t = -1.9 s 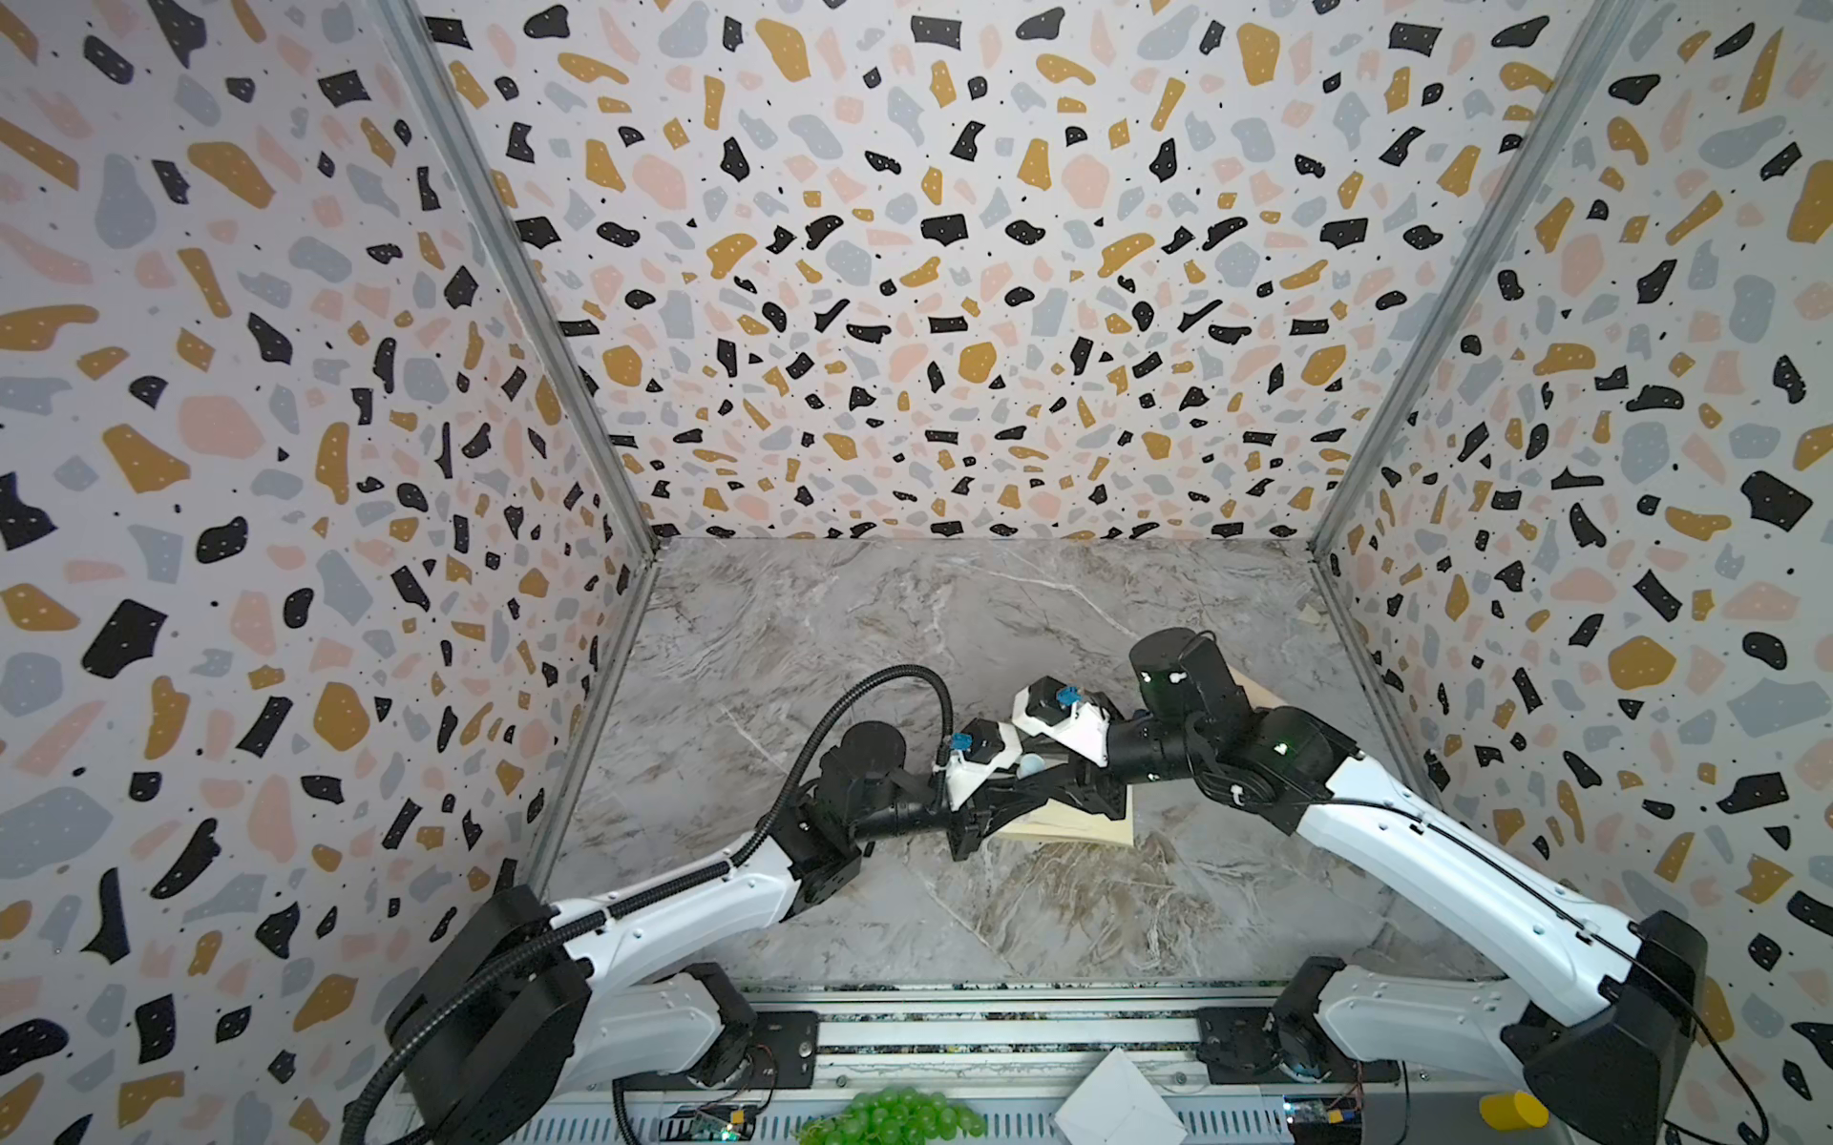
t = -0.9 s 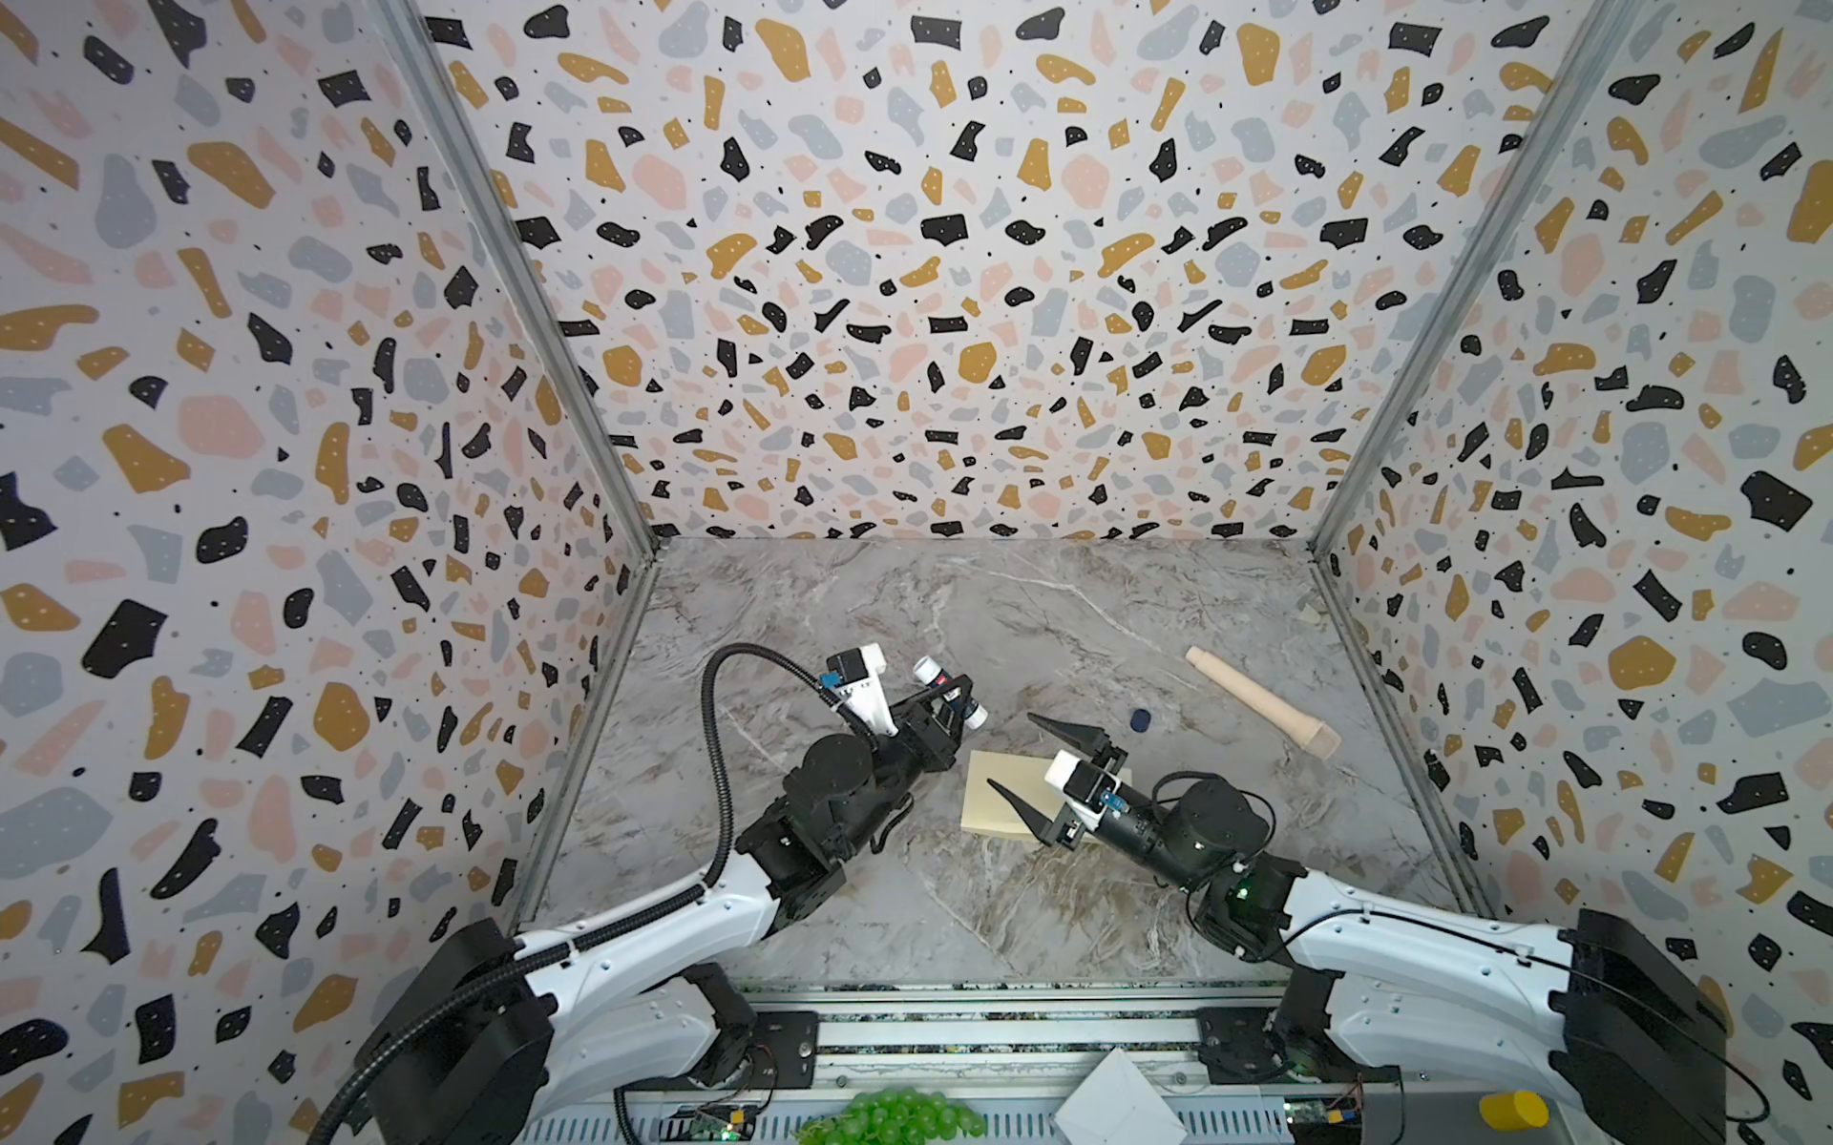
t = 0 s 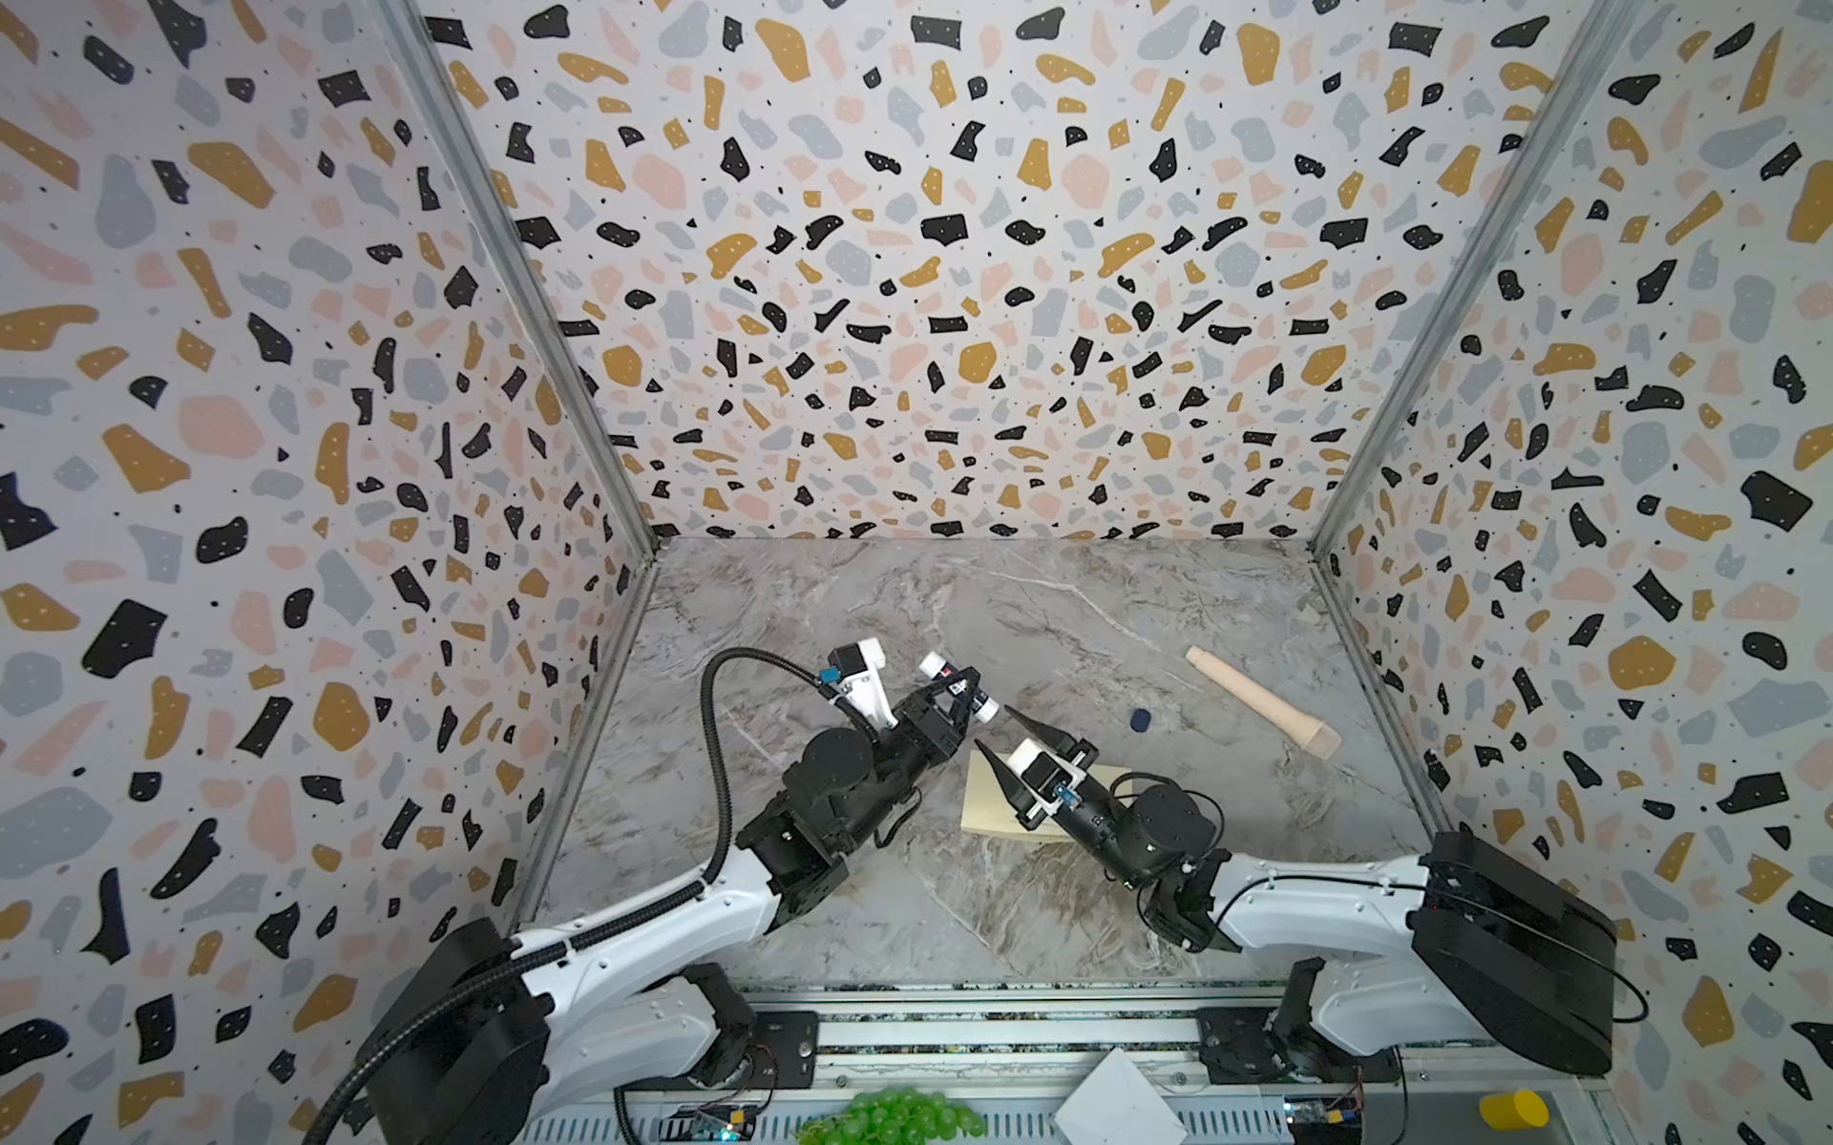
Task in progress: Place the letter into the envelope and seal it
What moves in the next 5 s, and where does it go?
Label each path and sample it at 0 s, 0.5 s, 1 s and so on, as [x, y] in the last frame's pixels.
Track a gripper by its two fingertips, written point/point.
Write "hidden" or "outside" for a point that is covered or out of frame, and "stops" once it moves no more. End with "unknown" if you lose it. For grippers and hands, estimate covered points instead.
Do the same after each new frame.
robot's left gripper: [965, 678]/[972, 673] [969, 676]/[977, 671] [973, 679]/[981, 675] [994, 668]/[1002, 671] [994, 674]/[1003, 681] stops
robot's right gripper: [977, 740]/[1005, 709] [977, 722]/[999, 699] [981, 717]/[996, 702] [999, 711]/[1007, 694] [998, 724]/[1000, 703] [1007, 742]/[1050, 695] [1003, 741]/[1038, 708] [1002, 732]/[1029, 708] [1003, 728]/[1021, 711] [1007, 721]/[1021, 704] [1018, 723]/[1017, 708]

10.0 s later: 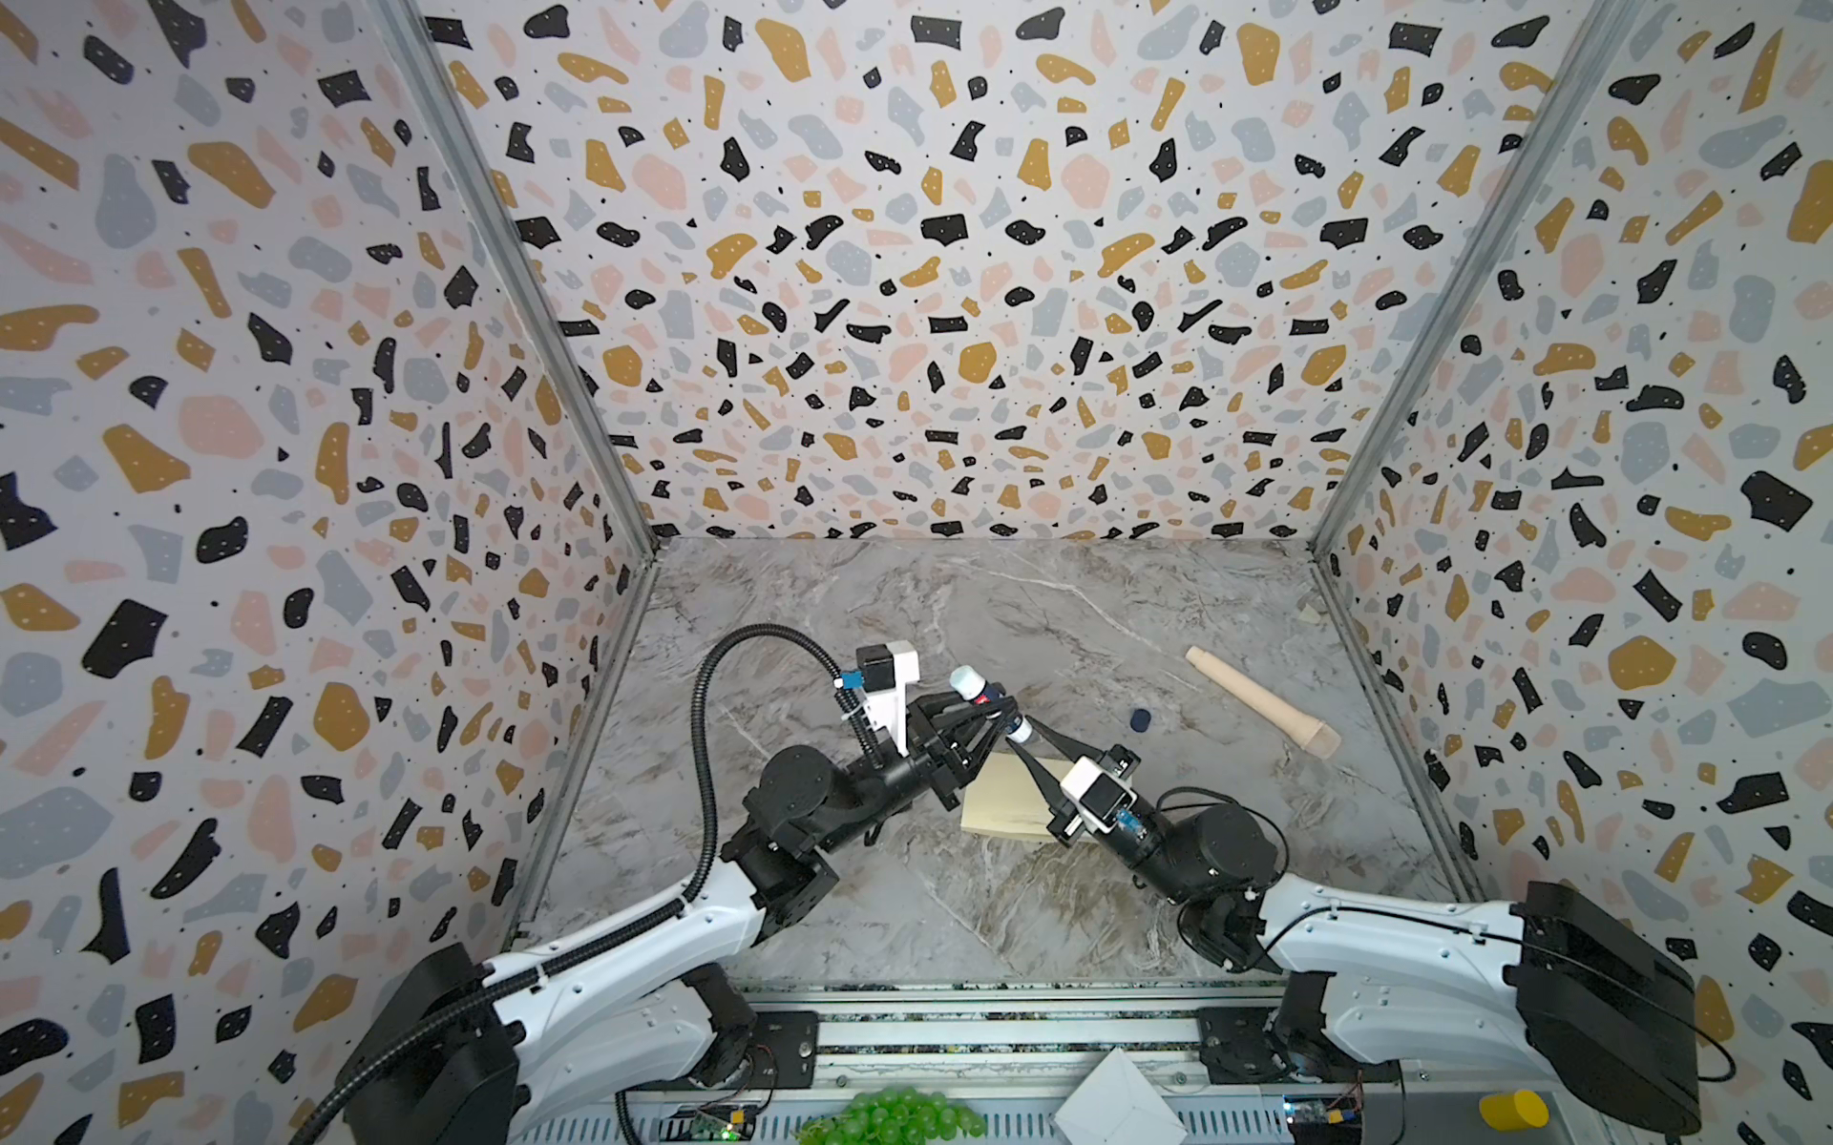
robot's right gripper: [1011, 734]/[1026, 716] [1020, 723]/[1017, 709] [1025, 730]/[1024, 692] [1009, 752]/[1050, 701] [1007, 742]/[1035, 713] [1007, 738]/[1028, 717] [1010, 723]/[1022, 704] [1012, 720]/[1008, 706] [1021, 755]/[1033, 697] [1042, 756]/[1089, 693] [1020, 752]/[1060, 710]

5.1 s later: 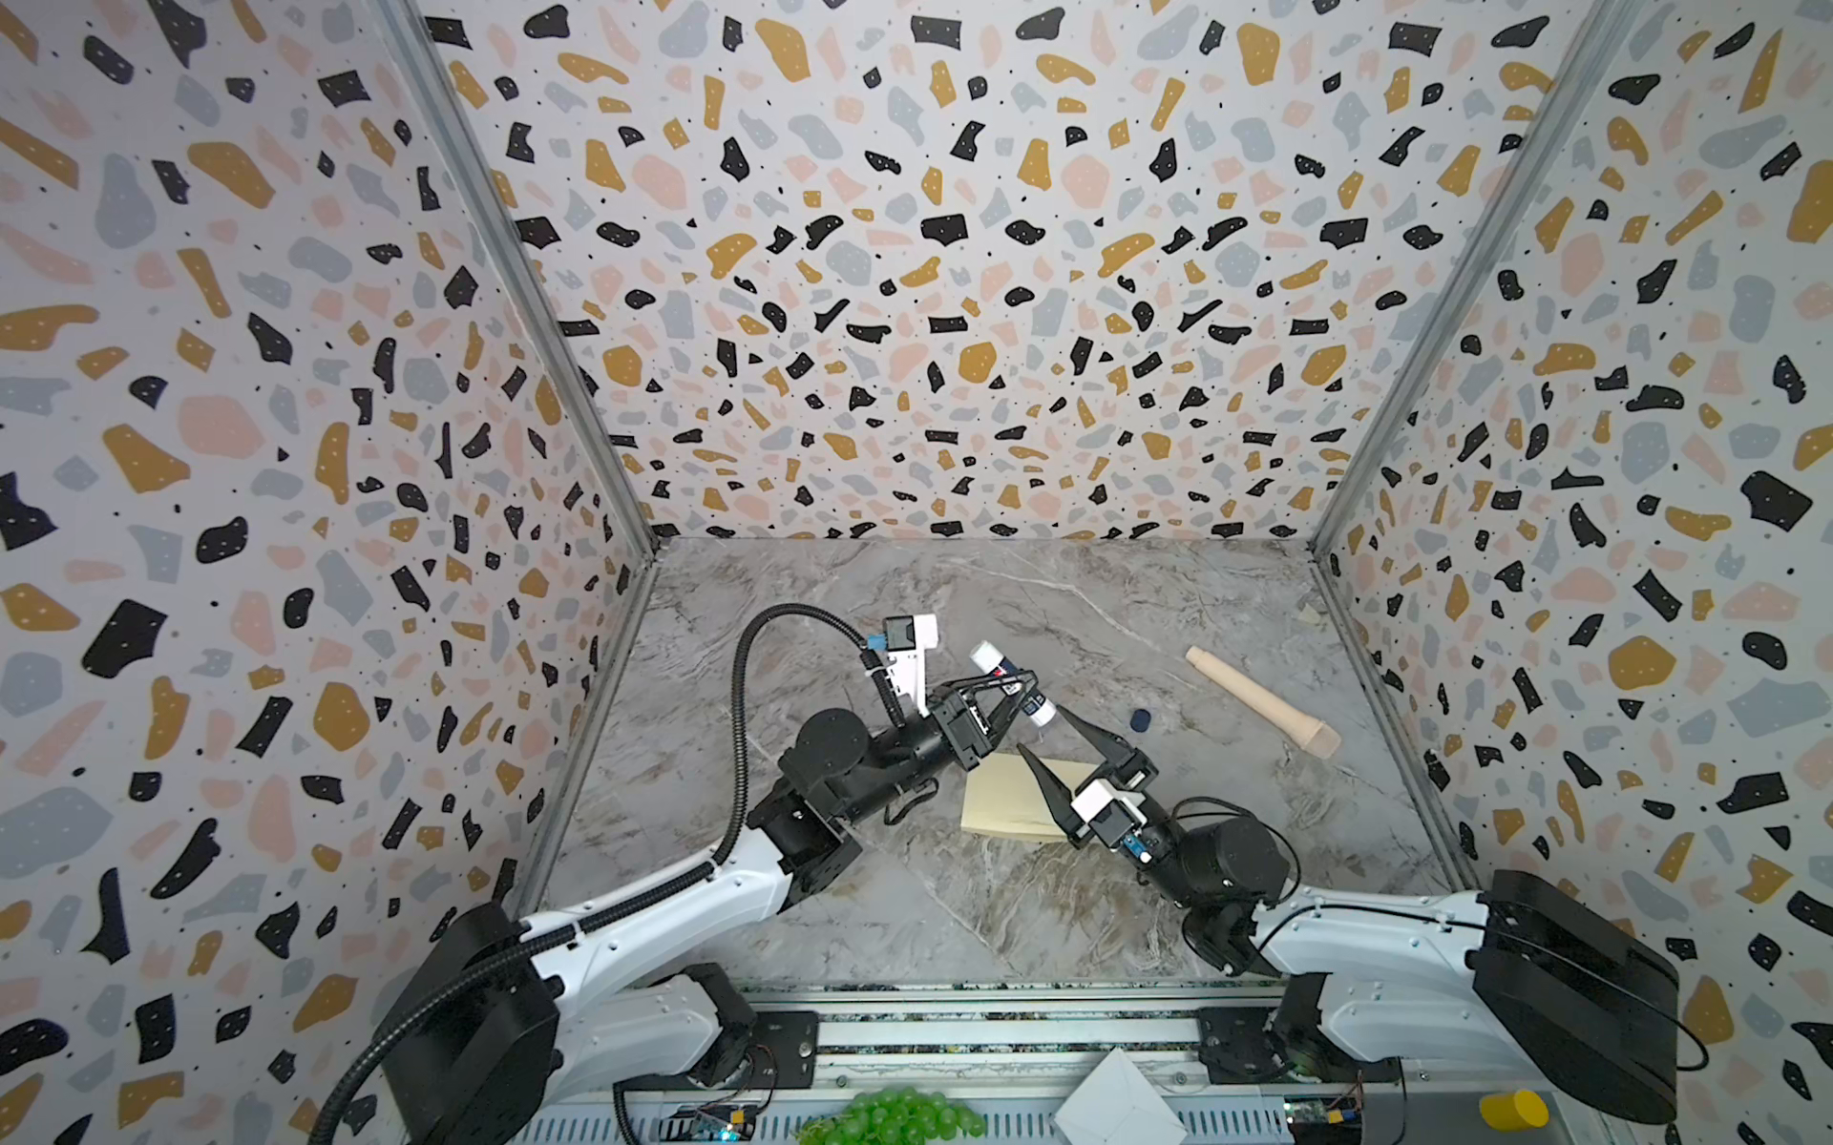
glue stick with white ends: [1014, 684] [1014, 684] [1005, 667] [1007, 681] [1012, 687] [1019, 687] [1026, 686] [1029, 684] [1040, 681] [1083, 678] [1121, 681]
robot's left gripper: [1026, 677]/[1033, 678] [1026, 677]/[1033, 678] [1018, 662]/[1026, 665] [1013, 668]/[1019, 673] [1025, 681]/[1030, 681] [1032, 680]/[1036, 679] [1042, 684]/[1046, 683] [1044, 681]/[1048, 680] [1047, 680]/[1054, 680] [1001, 655]/[1048, 683] [997, 686]/[1050, 731]
robot's right gripper: [1020, 745]/[1056, 709] [1030, 719]/[1048, 704] [1032, 696]/[1044, 679] [1029, 709]/[1040, 679] [1041, 726]/[1087, 680] [1021, 730]/[1061, 690] [1019, 711]/[1053, 681] [1025, 699]/[1045, 682] [1030, 697]/[1051, 681] [1074, 688]/[1094, 675] [1120, 690]/[1140, 684]

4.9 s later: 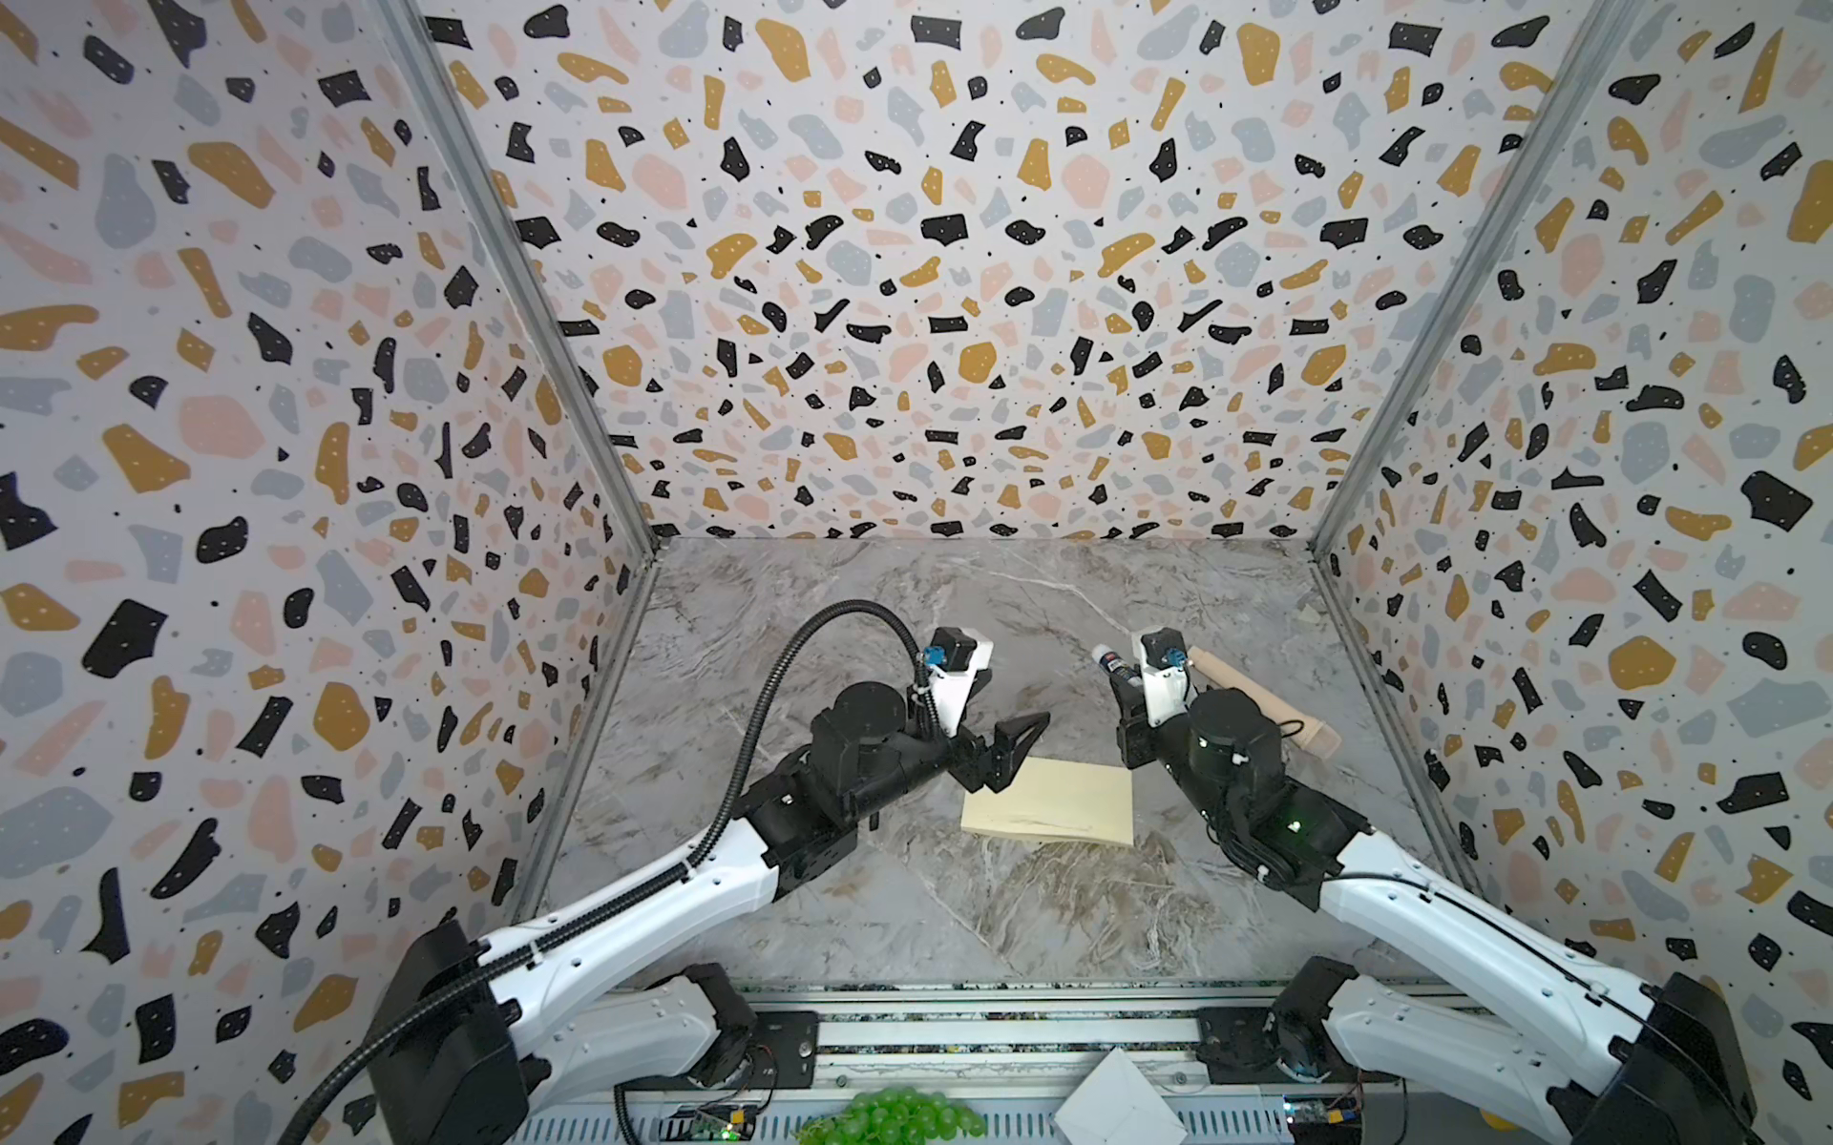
cream paper envelope: [1048, 799] [1048, 799] [1048, 799] [1048, 799] [1044, 793] [1029, 772] stops
glue stick with white ends: [1117, 676] [1137, 702] [1152, 708] [1162, 704] [1166, 704] [1163, 704] [1158, 705] stops
robot's left gripper: [993, 676]/[1046, 719] [1017, 714]/[1064, 767] [1026, 751]/[1060, 818] [1042, 798]/[1053, 846] [1045, 842]/[1045, 844] [1026, 799]/[1026, 801] [1016, 791]/[1018, 796] [991, 717]/[1025, 754] [920, 667]/[996, 699] [984, 741]/[1012, 761] [996, 795]/[1009, 805]
robot's right gripper: [1113, 678]/[1133, 671] [1134, 719]/[1153, 710] [1149, 697]/[1169, 689] [1155, 700]/[1176, 693] [1161, 700]/[1182, 693] [1155, 699]/[1176, 692] [1151, 703]/[1172, 696] [1143, 707]/[1163, 699] stops

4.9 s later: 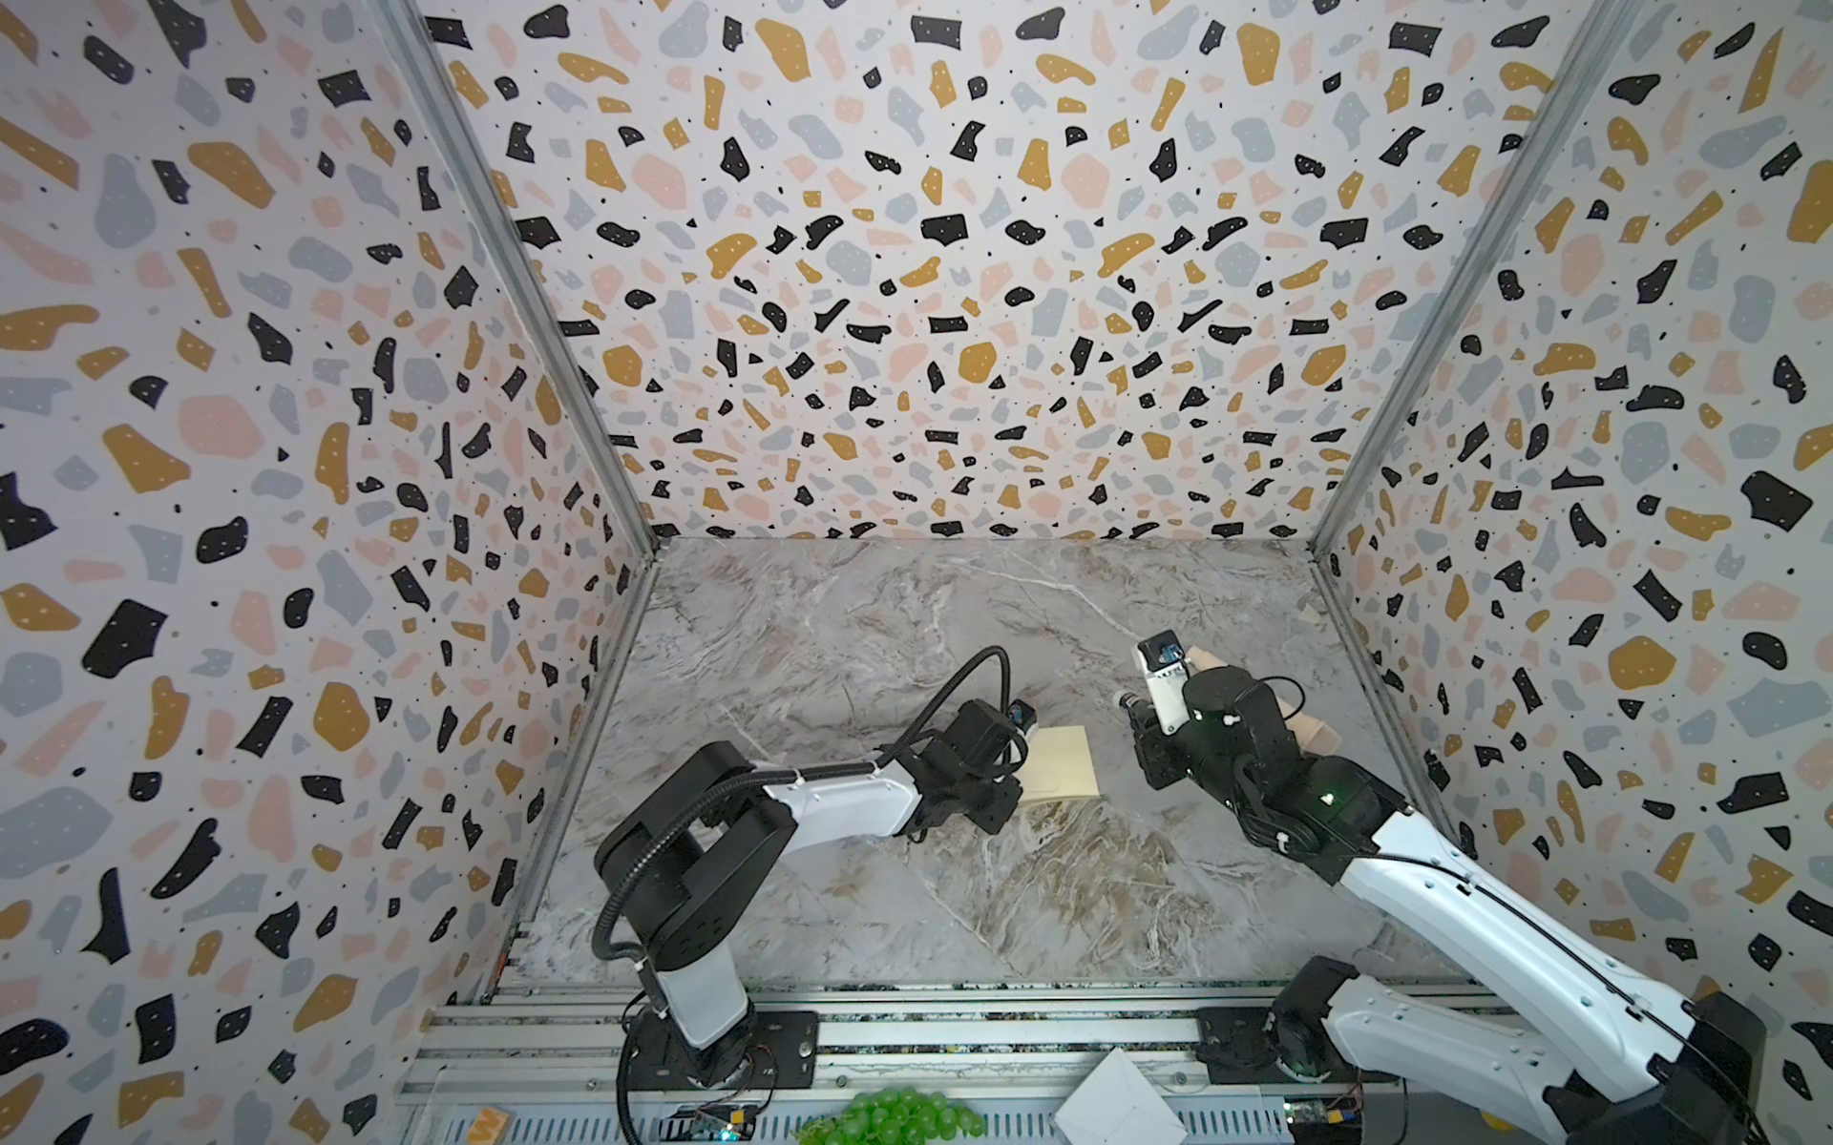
cream paper envelope: [1014, 767] [1031, 784] [1041, 787] [1042, 785] [1044, 797] stops
glue stick with white ends: [1146, 710] [1140, 713] [1138, 713] [1123, 710] [1123, 723] [1131, 733] [1127, 740] [1101, 751] [1065, 758] [1028, 764] [1020, 768]
robot's left gripper: [997, 784]/[1013, 797] [1007, 801]/[1013, 807] [1020, 806]/[1026, 811] [1015, 745]/[1029, 755] [1033, 814]/[1040, 821] [1049, 850]/[1053, 855] [1055, 836]/[1062, 843] [991, 795]/[995, 797] [976, 812]/[977, 812] stops
robot's right gripper: [1134, 711]/[1153, 703] [1128, 714]/[1147, 705] [1129, 713]/[1147, 705] [1117, 712]/[1135, 702] [1110, 729]/[1128, 720] [1123, 729]/[1141, 720] [1120, 741]/[1138, 732] [1081, 752]/[1097, 741] [1035, 769]/[1049, 757] [1020, 778]/[1034, 767] [1013, 790]/[1026, 777]

